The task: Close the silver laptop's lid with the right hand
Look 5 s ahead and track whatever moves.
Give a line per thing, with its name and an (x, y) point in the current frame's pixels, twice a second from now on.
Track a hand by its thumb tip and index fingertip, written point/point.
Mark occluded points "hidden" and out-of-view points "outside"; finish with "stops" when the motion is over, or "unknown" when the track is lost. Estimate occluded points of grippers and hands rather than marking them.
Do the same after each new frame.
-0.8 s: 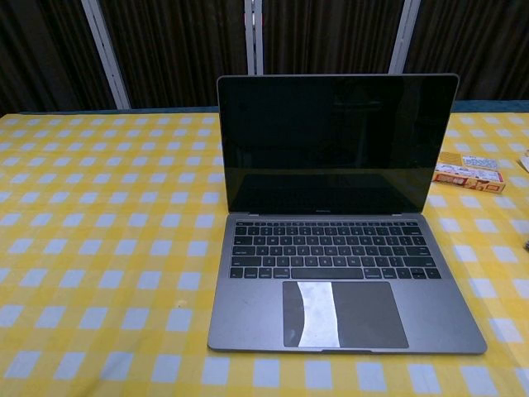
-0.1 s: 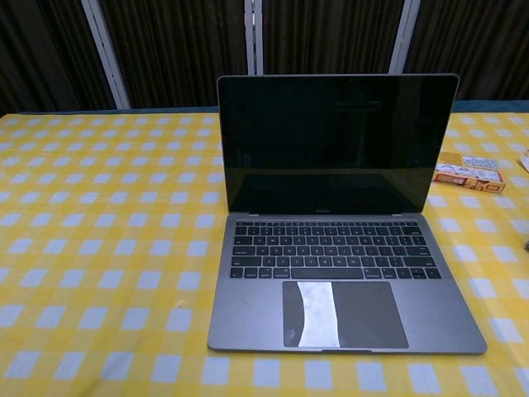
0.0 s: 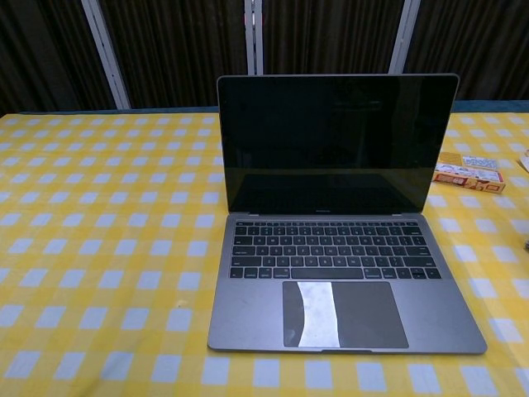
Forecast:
silver laptop: (337, 213) (337, 213) (337, 213) (337, 213) (336, 218) (340, 255) (341, 272) (341, 286) (338, 287) stops
right robot hand: outside outside (415, 54)/(376, 54) (404, 55)/(360, 69) (398, 60)/(348, 84) (402, 111)/(340, 151) (412, 188)/(349, 215) (426, 258)/(364, 273) (449, 261)/(383, 271) (454, 234)/(379, 242) outside

